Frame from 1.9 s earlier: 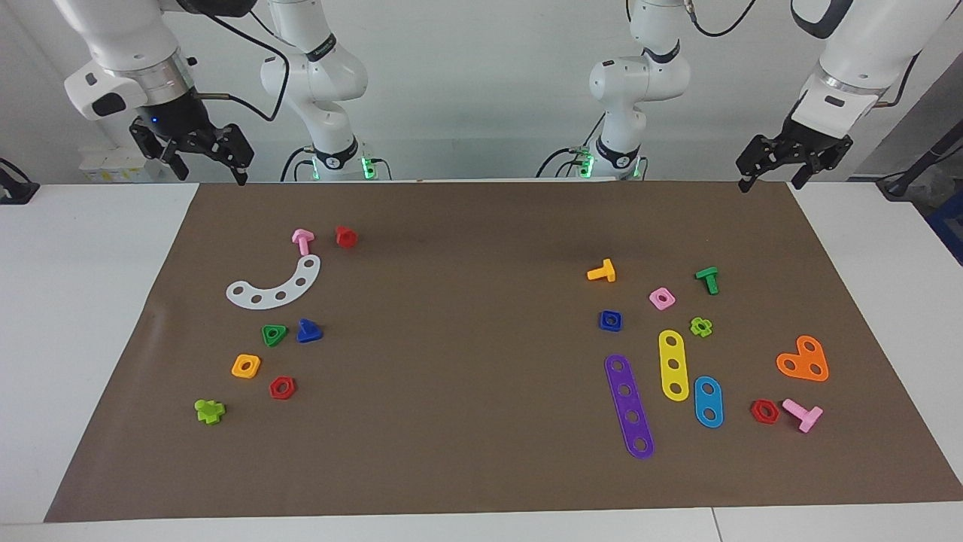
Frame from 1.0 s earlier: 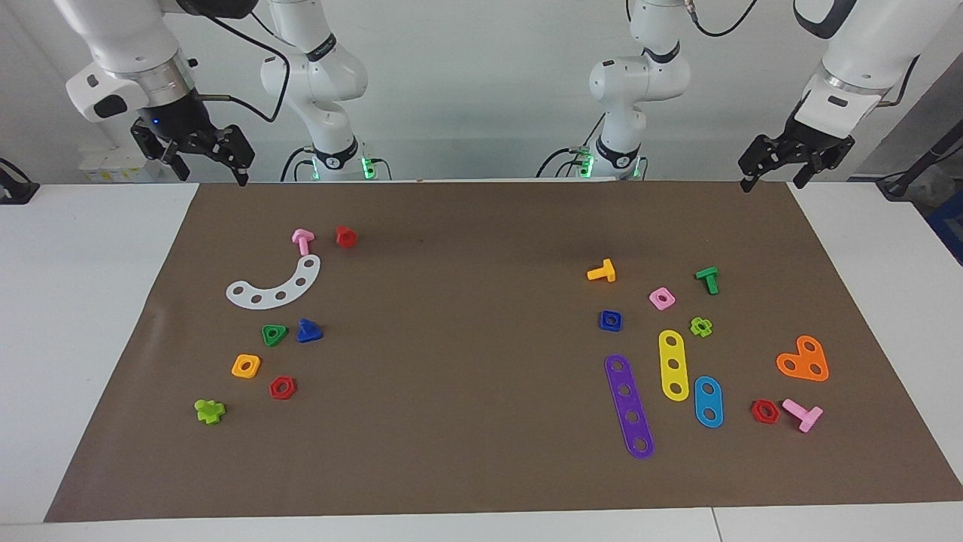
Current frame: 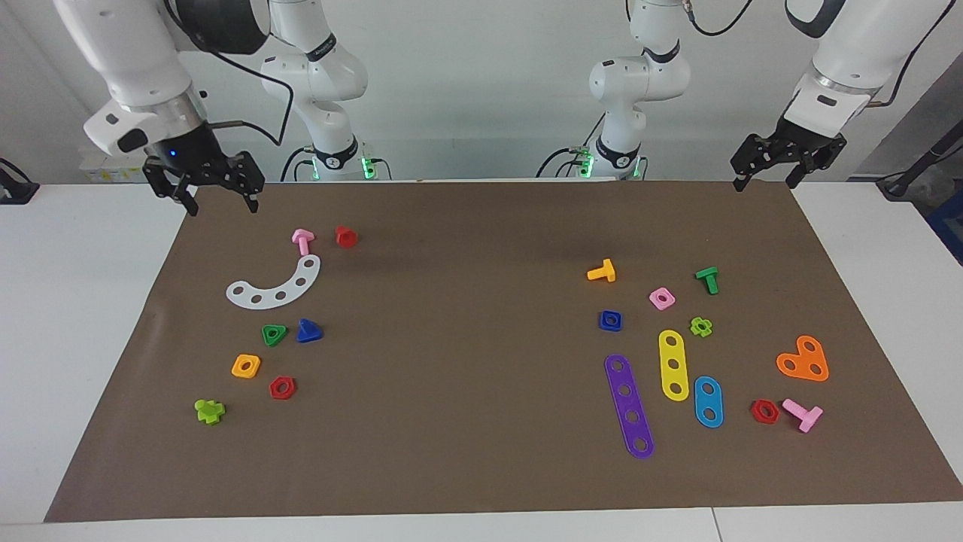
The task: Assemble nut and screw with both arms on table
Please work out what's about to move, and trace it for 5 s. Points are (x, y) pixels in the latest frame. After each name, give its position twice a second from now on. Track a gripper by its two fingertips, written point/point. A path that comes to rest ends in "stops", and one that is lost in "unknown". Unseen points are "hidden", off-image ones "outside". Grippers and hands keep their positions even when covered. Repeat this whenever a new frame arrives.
blue triangular-head screw: (308, 331) (308, 331) (308, 331) (308, 331) (308, 332) (315, 327) (386, 312) (494, 312) (514, 330) (508, 335) (507, 336)
robot's left gripper: (741, 186)/(790, 182) (661, 258)/(704, 255) (610, 325)/(646, 323) (600, 327)/(635, 332) (592, 316)/(626, 325) (591, 307)/(623, 317) (593, 306)/(621, 316) (598, 309)/(617, 315) (596, 309)/(619, 316) (590, 307)/(628, 319) (587, 314)/(622, 317)
robot's right gripper: (197, 211)/(253, 209) (256, 287)/(303, 276) (287, 332)/(329, 320) (294, 335)/(318, 327) (302, 333)/(311, 330) (297, 330)/(306, 328) (379, 309)/(390, 308) (497, 311)/(506, 311) (511, 332)/(520, 333) (503, 334)/(512, 335) (491, 332)/(522, 334)

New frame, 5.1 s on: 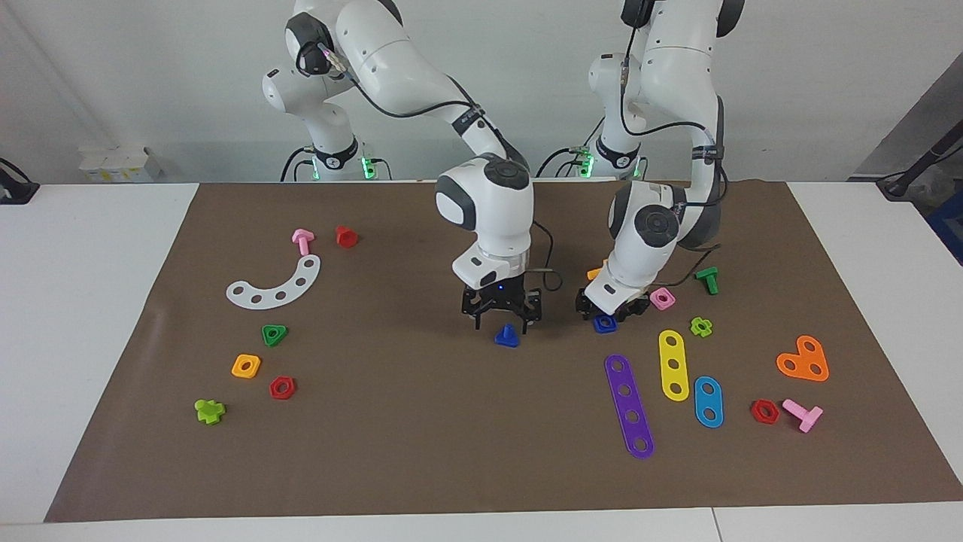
blue square nut: (605, 322) (605, 322) (605, 322) (575, 324) (510, 318) (510, 322) (511, 327) (510, 330) (510, 330) (511, 333) (517, 334)
robot's left gripper: (587, 316)/(620, 317) (589, 318)/(616, 317) (594, 318)/(613, 317) (564, 320)/(583, 319) (498, 313)/(518, 312) (498, 318)/(518, 317) (499, 322)/(519, 320) (499, 323)/(519, 322) (499, 323)/(519, 322) (499, 326)/(519, 324) (508, 331)/(528, 329)
robot's right gripper: (481, 328)/(522, 332) (379, 288)/(429, 298) (234, 246)/(289, 254) (183, 175)/(240, 182) (190, 181)/(245, 185) (191, 181)/(247, 186) (192, 181)/(247, 185) (195, 181)/(251, 185) (188, 181)/(244, 185) stops

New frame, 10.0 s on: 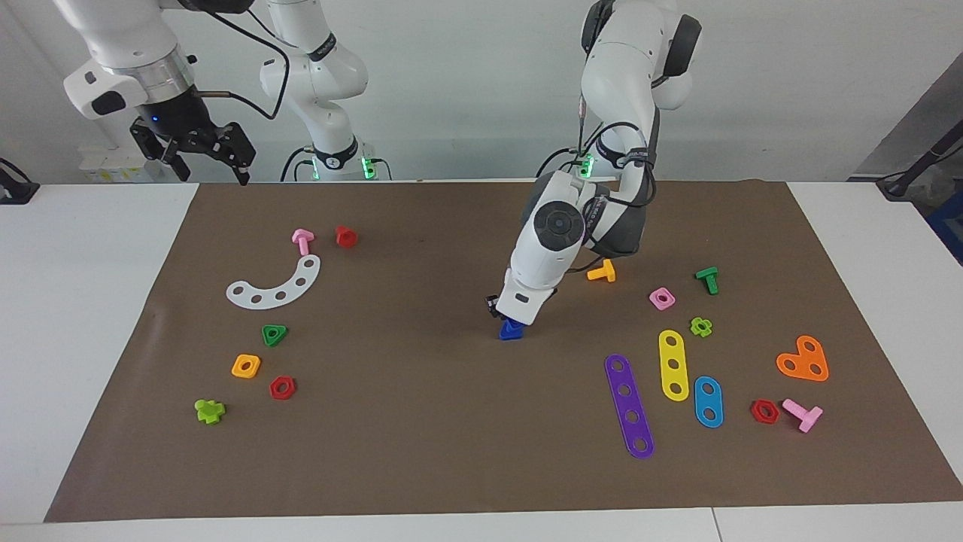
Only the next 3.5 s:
robot's left gripper: (504, 315)/(523, 309) (502, 316)/(521, 310) (497, 322)/(515, 316) (501, 326)/(537, 315) (666, 324)/(708, 314) (756, 267)/(806, 262) (732, 222)/(785, 219) (723, 222)/(775, 221)

